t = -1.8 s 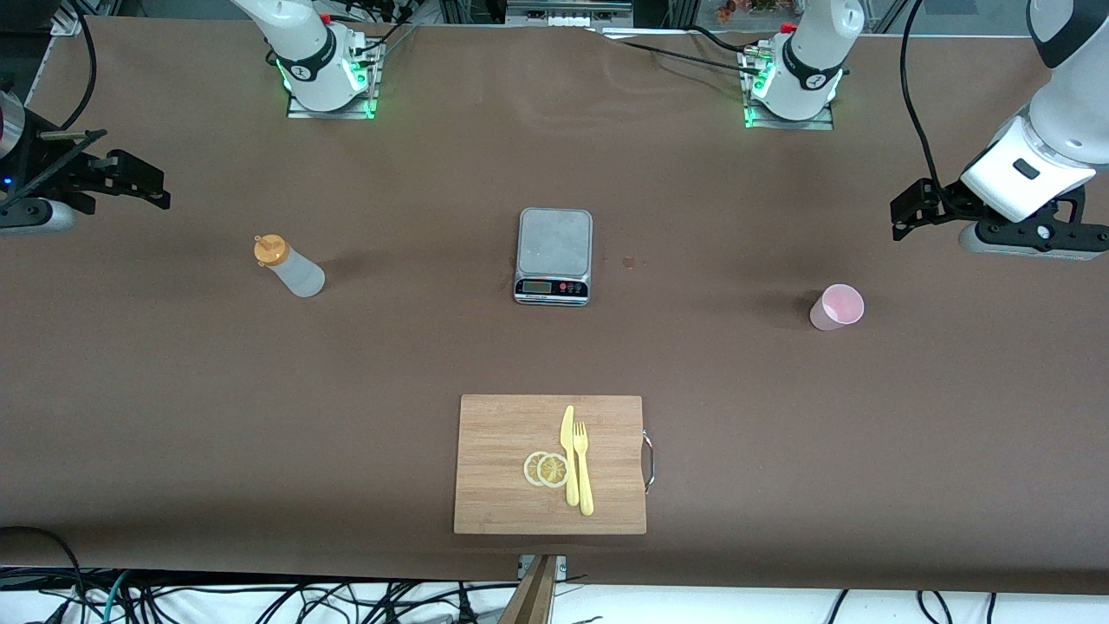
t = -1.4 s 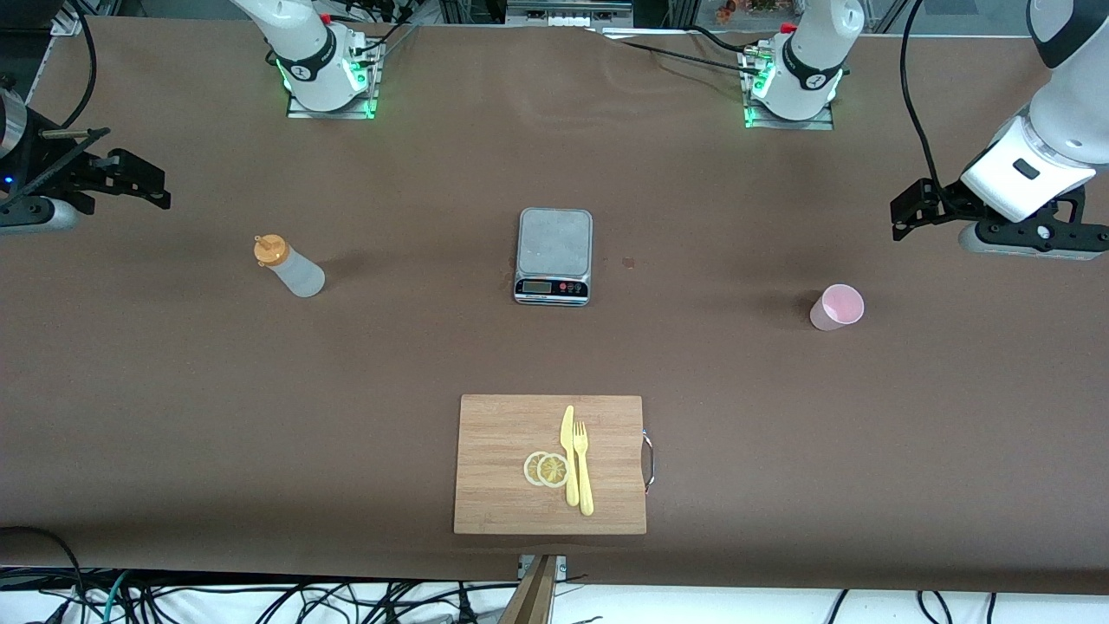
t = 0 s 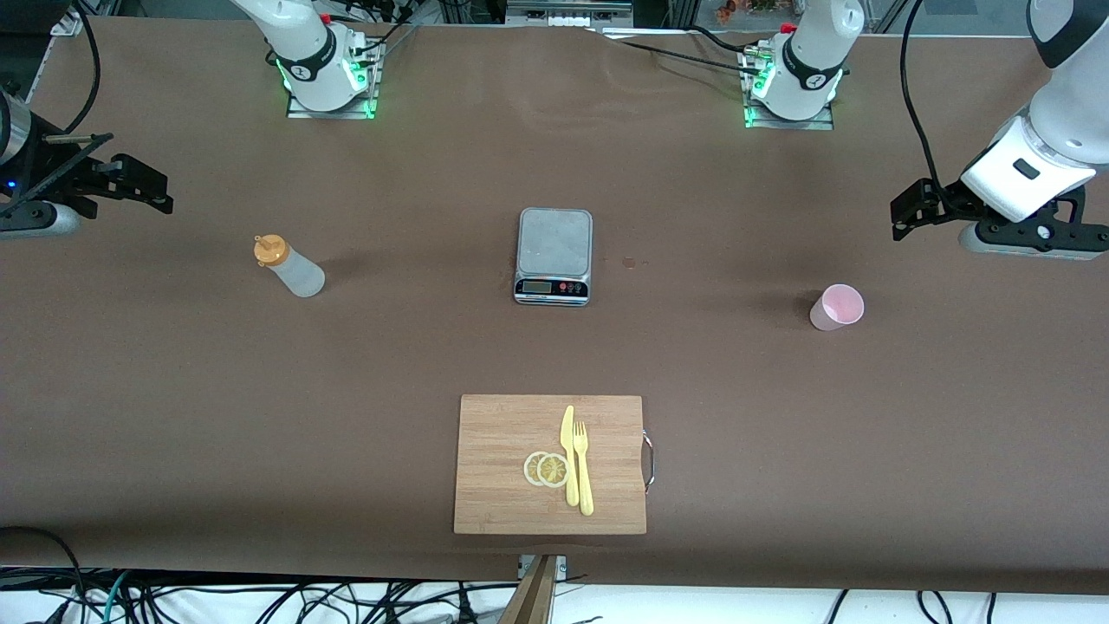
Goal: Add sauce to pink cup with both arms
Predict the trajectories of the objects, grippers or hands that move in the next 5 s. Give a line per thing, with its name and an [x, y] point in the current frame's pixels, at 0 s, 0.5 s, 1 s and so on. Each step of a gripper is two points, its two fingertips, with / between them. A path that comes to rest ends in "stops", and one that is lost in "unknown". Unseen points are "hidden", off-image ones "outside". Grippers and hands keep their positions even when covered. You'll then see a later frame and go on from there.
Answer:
robot's left gripper: [897, 234]/[967, 239] [897, 234]/[967, 239] [897, 234]/[967, 239] [897, 233]/[967, 238] [895, 224]/[965, 230] [897, 217]/[966, 223] [921, 245]/[986, 252] [903, 273]/[959, 282] [868, 273]/[918, 285] [850, 289]/[897, 302] [836, 306]/[881, 319]

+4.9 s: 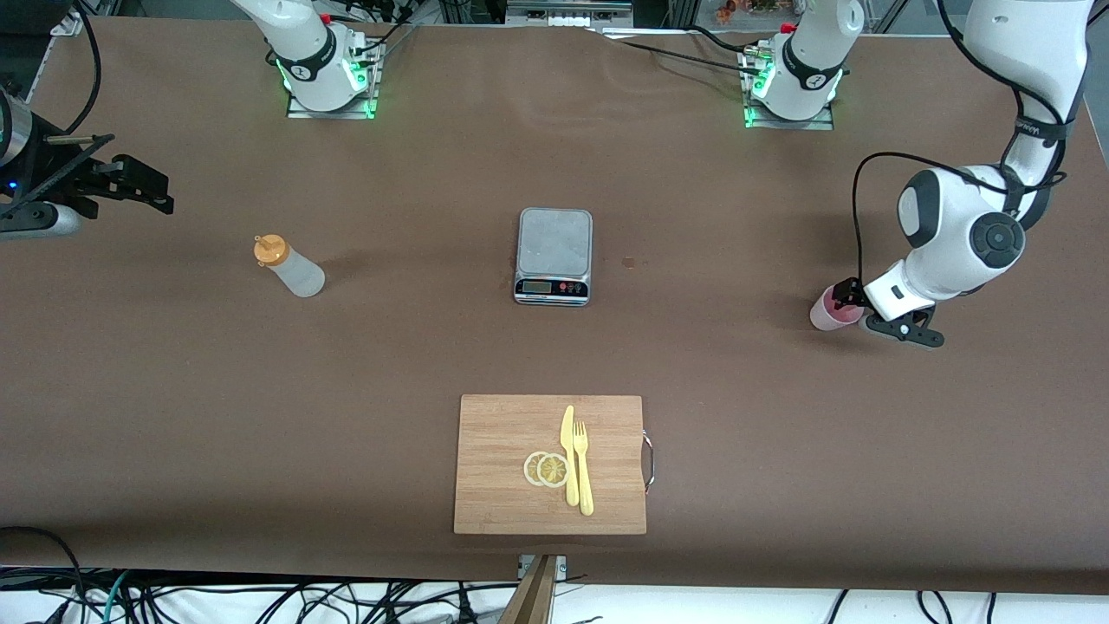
pink cup: [837, 307] [838, 307] [835, 305] [825, 299] [804, 293] [741, 283] hidden hidden hidden hidden hidden
robot's left gripper: [839, 305]/[884, 317] [842, 312]/[870, 320] [853, 316]/[855, 316] [847, 312]/[849, 312] [820, 304]/[823, 305] [766, 297]/[768, 298] [674, 281]/[677, 283] [611, 281]/[613, 282] [574, 254]/[576, 255] [570, 246]/[572, 247] [564, 236]/[566, 237]

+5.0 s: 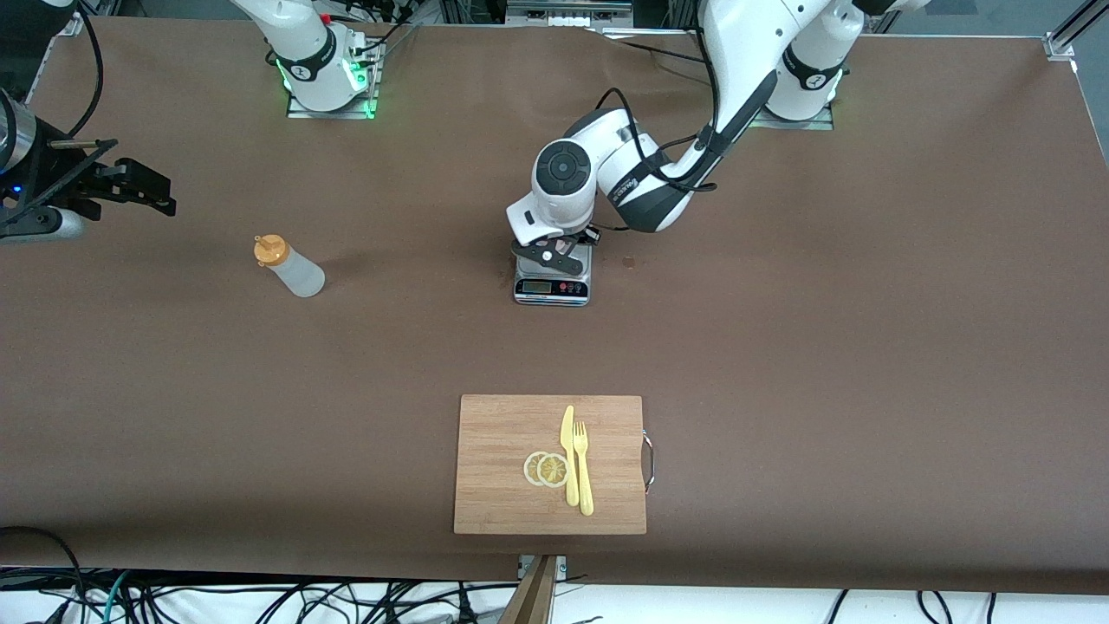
robot's left gripper: [563, 236]/[567, 237] [555, 233]/[580, 241] [557, 201]/[601, 215] [593, 184]/[644, 195] [685, 189]/[748, 193] [773, 162]/[844, 171] [852, 191]/[923, 198] [862, 183]/[931, 185] [869, 194]/[937, 196] stops

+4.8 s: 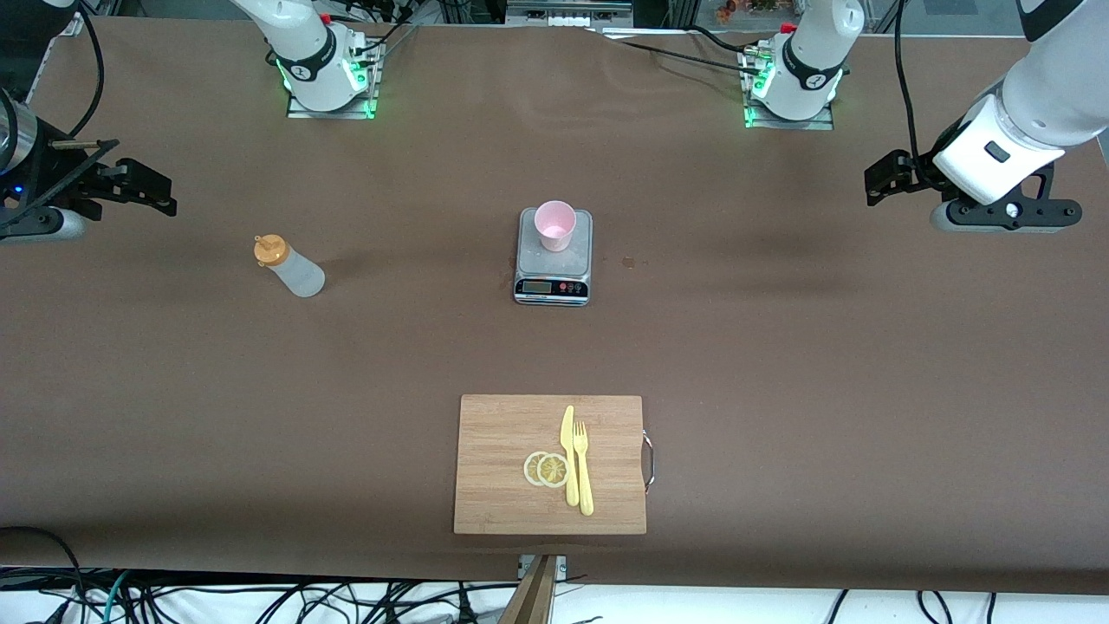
robot's right gripper: [101, 213]/[170, 209] [101, 213]/[170, 209] [101, 213]/[170, 209] [120, 223]/[182, 196] [114, 226]/[155, 177] [151, 240]/[173, 187] [193, 263]/[203, 211] [224, 282]/[224, 232] [258, 292]/[255, 245] [272, 284]/[265, 240] [284, 288]/[278, 244]

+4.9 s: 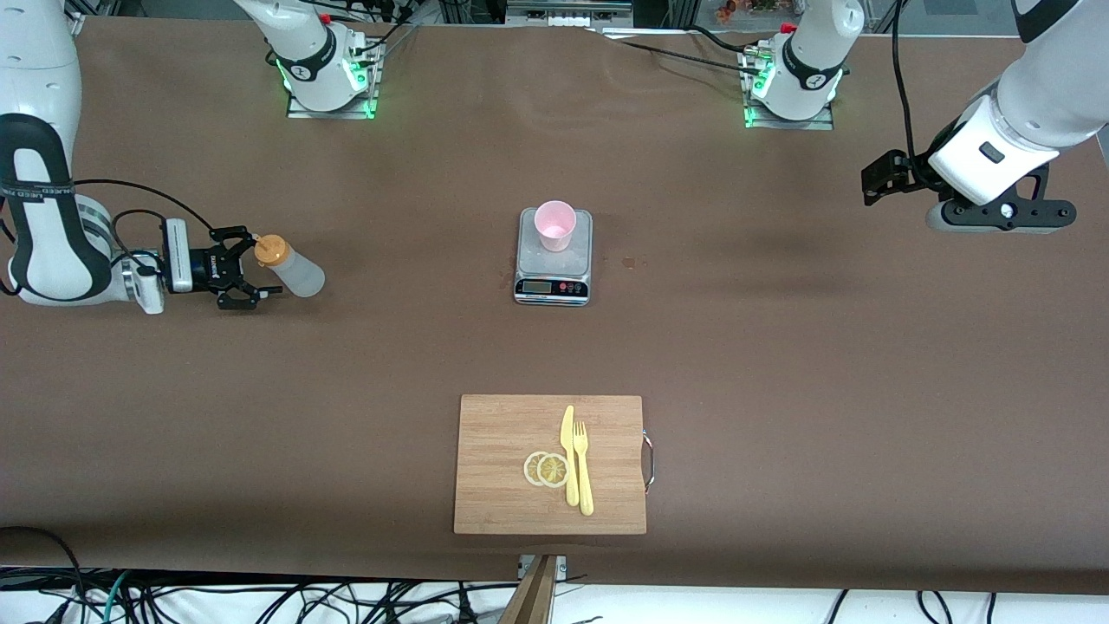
sauce bottle with orange cap: [291, 267] [291, 267] [291, 267] [293, 269] [293, 270] [298, 276] [338, 276] [378, 277] [424, 271] [462, 261] [472, 254]
robot's right gripper: [281, 287]/[275, 243] [292, 287]/[285, 244] [303, 285]/[296, 246] [309, 275]/[304, 252] [309, 274]/[305, 256] [313, 279]/[309, 262] [337, 288]/[333, 270] [387, 295]/[385, 276] [437, 288]/[437, 269] [460, 277]/[462, 258] [474, 269]/[476, 250]

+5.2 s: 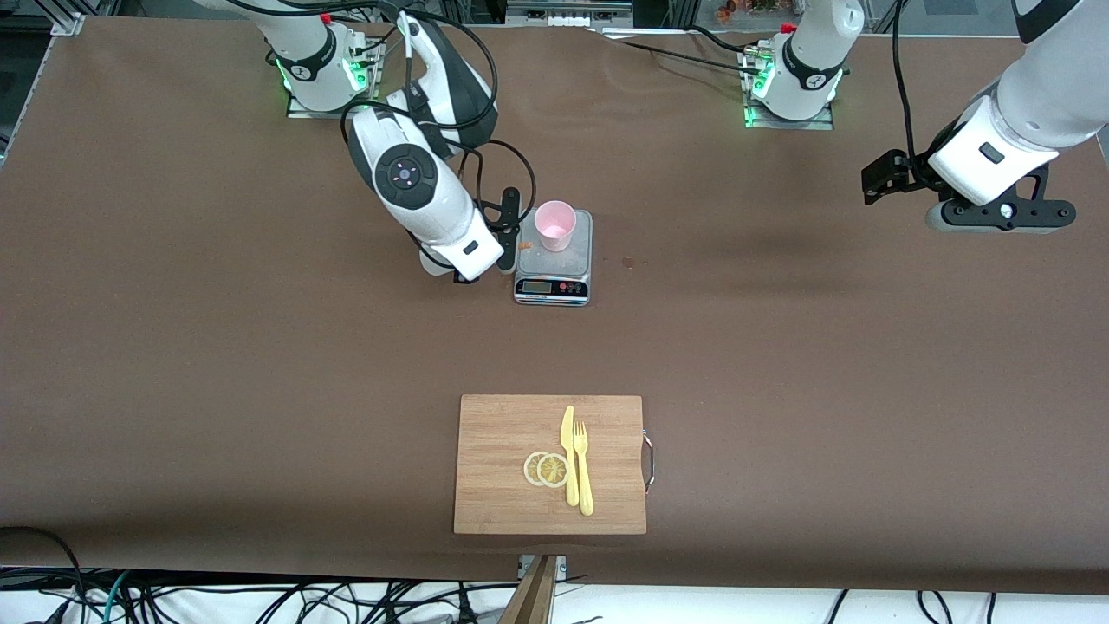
sauce bottle with orange cap: [471, 251] [481, 243] [484, 238] [482, 236] [484, 225] stops
robot's right gripper: [477, 266]/[479, 248] [486, 262]/[487, 244] [495, 253]/[496, 236] [486, 252]/[486, 234] [487, 237]/[487, 220] stops

